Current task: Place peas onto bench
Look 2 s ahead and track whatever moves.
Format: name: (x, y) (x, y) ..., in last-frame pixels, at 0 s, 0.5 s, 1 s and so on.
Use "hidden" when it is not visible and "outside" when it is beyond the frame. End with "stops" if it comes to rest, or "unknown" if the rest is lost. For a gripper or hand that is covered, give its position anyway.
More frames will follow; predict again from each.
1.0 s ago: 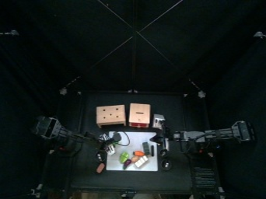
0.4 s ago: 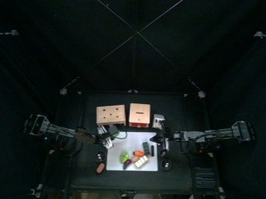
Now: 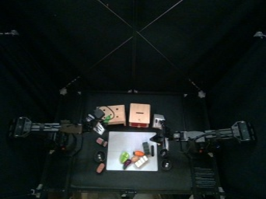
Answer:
green pea pod: (106, 120) (101, 114) stops
robot's left gripper: (106, 123) (102, 116) stops

